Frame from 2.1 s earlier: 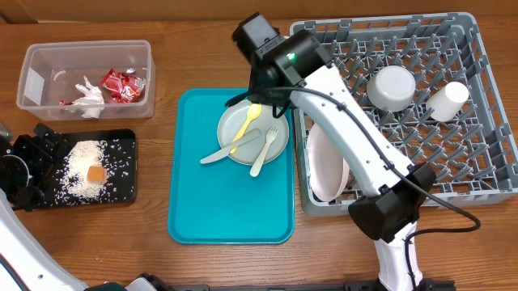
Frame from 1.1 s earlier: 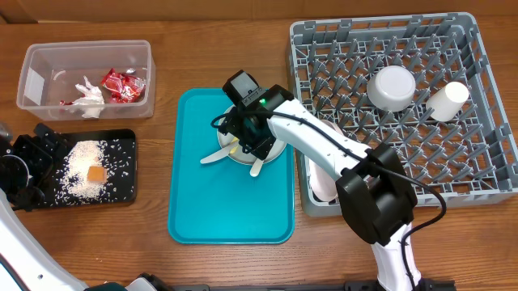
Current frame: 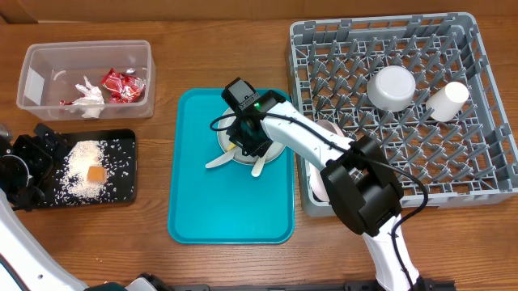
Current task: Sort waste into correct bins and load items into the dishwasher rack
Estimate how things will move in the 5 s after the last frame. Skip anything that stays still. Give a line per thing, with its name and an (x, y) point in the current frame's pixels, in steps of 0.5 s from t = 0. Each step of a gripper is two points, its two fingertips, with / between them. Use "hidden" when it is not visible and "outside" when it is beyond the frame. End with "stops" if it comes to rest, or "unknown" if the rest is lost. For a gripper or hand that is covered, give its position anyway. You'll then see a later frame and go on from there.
grey plastic knife: (233, 150) (245, 150) hidden hidden (319, 68) (306, 74) hidden hidden hidden (300, 77) (300, 77)
white plastic fork: (265, 151) (265, 151) (265, 151) (265, 151) (265, 151) (265, 151) (265, 151) (265, 151) (265, 151) (265, 151) (269, 124)
robot's right gripper: (240, 143)/(248, 149) (252, 143)/(254, 145) (256, 117)/(257, 118) (321, 47)/(322, 47) (319, 47)/(320, 47) (309, 55)/(329, 57) (288, 55)/(317, 62) (251, 123)/(279, 129) (258, 141)/(282, 149) (260, 149)/(271, 153) (267, 126)/(270, 127)

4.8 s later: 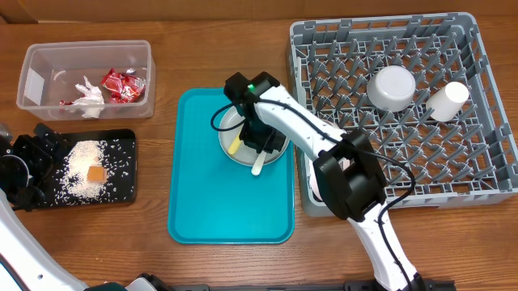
white plastic fork: (265, 150) (274, 93) (330, 39) (319, 60) (310, 78) stops
yellow plastic spoon: (246, 128) (246, 128) (246, 128) (246, 128) (246, 128) (246, 128) (246, 128) (246, 128) (249, 129) (260, 124) (276, 78)
robot's right gripper: (266, 148)/(268, 149) (279, 80)/(281, 81) (325, 36)/(328, 37) (300, 55)/(337, 56) (296, 42)/(336, 50) (233, 88)/(271, 101) (241, 120)/(269, 133) (243, 126)/(263, 136) (249, 130)/(257, 134) (261, 125)/(263, 127) (268, 76)/(271, 77)

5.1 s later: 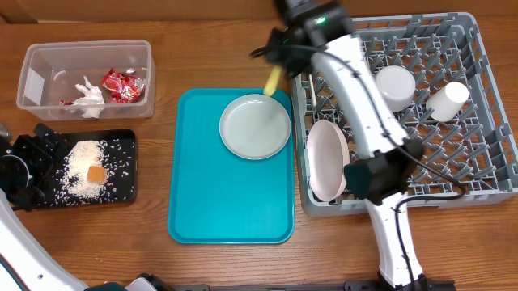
yellow plastic spoon: (279, 67) (319, 42) (313, 66) (302, 80) (302, 80) hidden (302, 80) stops
robot's right gripper: (285, 56)/(288, 57) (319, 35)/(322, 35) (305, 57)/(330, 56) (300, 45)/(337, 49) (245, 56)/(285, 57) (216, 98)/(261, 93) (234, 156)/(271, 143) (239, 150)/(276, 148) (238, 132)/(276, 149) (246, 139)/(271, 168) (248, 145)/(267, 175)

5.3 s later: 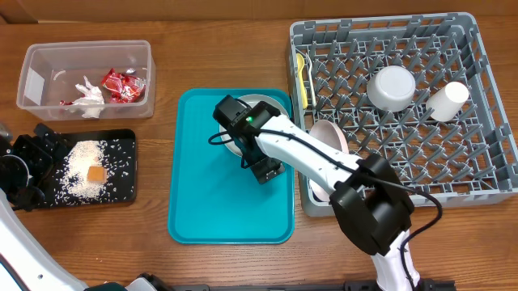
grey round plate: (255, 127) (255, 127) (255, 127) (253, 129) (227, 129) (288, 121) (349, 112) (410, 103) (405, 119) (401, 134) (398, 140)
robot's right gripper: (252, 145)/(269, 175) (254, 145)/(270, 174) (250, 151)/(263, 174) (249, 160)/(254, 167) (253, 147)/(253, 147) (288, 84)/(289, 84) (439, 67)/(439, 67) (457, 131)/(457, 131) (460, 147)/(461, 147) (447, 154)/(448, 154) (431, 154)/(431, 154)

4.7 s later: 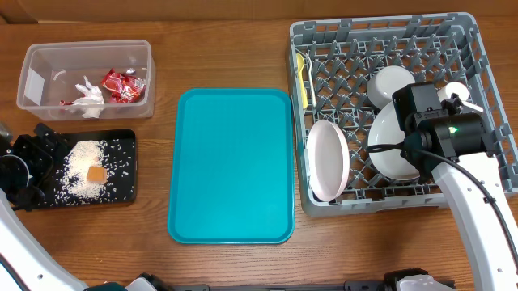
grey round plate: (400, 140) (397, 141) (391, 143) (386, 151) (387, 159) (389, 158) (387, 158) (378, 156) (373, 150) stops
robot's right gripper: (444, 156)/(444, 156) (433, 156)/(433, 156) (432, 159)/(433, 159) (427, 162)/(429, 163) (401, 155)/(446, 170) (449, 119)/(456, 124) (439, 156)/(439, 156) (411, 150)/(411, 150) (402, 144)/(402, 144) (409, 98)/(451, 125) (430, 164)/(480, 181)

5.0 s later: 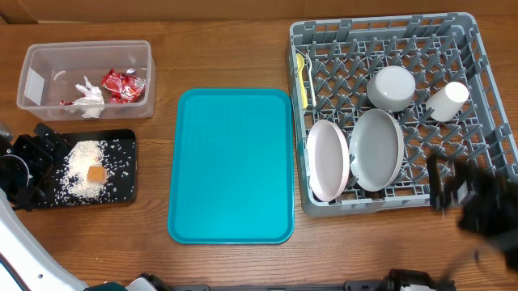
robot's left gripper: (50, 180)/(75, 141) (50, 180)/(75, 141) (50, 181)/(75, 141) (50, 180)/(75, 141) (50, 181)/(75, 141) (50, 181)/(75, 141) (50, 180)/(75, 141) (50, 180)/(75, 141) (50, 180)/(75, 141) (50, 180)/(75, 141) (67, 164)/(97, 131)
robot's right gripper: (430, 164)/(480, 181) (418, 196)/(466, 212) (415, 196)/(463, 212) (388, 187)/(433, 185) (350, 183)/(388, 166) (360, 168)/(400, 157) (366, 165)/(405, 161) stops

